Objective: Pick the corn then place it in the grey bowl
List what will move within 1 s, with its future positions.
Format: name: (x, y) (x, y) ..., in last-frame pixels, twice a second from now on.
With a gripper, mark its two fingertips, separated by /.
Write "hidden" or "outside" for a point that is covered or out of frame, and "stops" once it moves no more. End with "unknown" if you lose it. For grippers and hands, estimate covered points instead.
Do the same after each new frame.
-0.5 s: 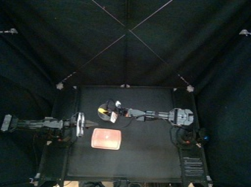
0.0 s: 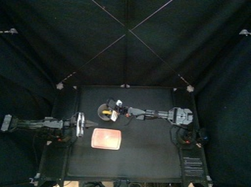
right gripper: (106, 106)/(104, 116) (114, 113)/(115, 125) (138, 123)/(139, 135)

